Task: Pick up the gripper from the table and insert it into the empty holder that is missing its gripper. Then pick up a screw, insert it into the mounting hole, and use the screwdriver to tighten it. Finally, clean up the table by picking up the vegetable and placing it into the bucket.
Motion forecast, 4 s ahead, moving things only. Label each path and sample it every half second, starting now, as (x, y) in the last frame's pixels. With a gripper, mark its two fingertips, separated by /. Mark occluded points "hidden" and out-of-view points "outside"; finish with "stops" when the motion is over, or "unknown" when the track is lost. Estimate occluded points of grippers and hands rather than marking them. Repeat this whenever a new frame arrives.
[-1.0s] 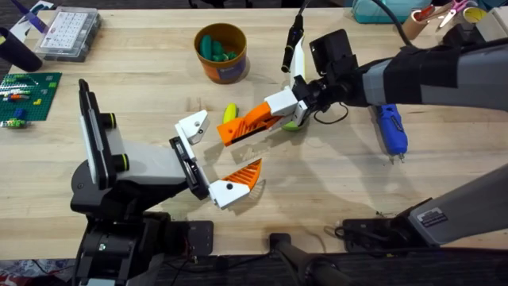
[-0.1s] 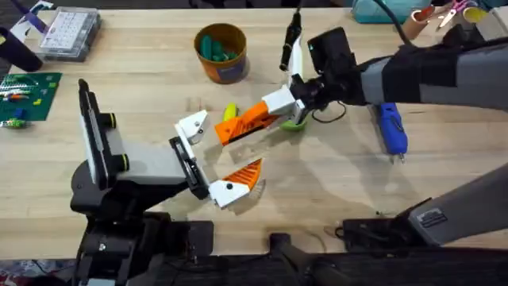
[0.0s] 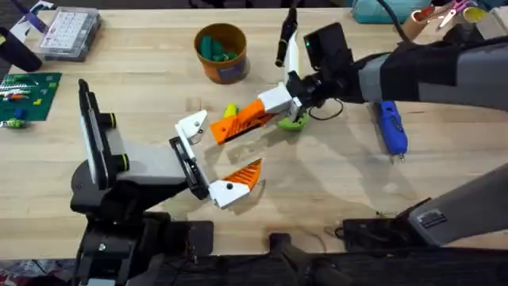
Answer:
detached orange gripper finger: (233, 126) (224, 124) (223, 124) (221, 125) (221, 124) (214, 126) (208, 127) stops
robot's right gripper: (242, 123)/(242, 123) (234, 117)/(234, 117) (233, 117)/(233, 117) (230, 120)/(230, 120) (229, 118)/(229, 118) (223, 120)/(223, 120) (213, 121)/(213, 121) (210, 117)/(210, 117) (210, 117)/(210, 117)

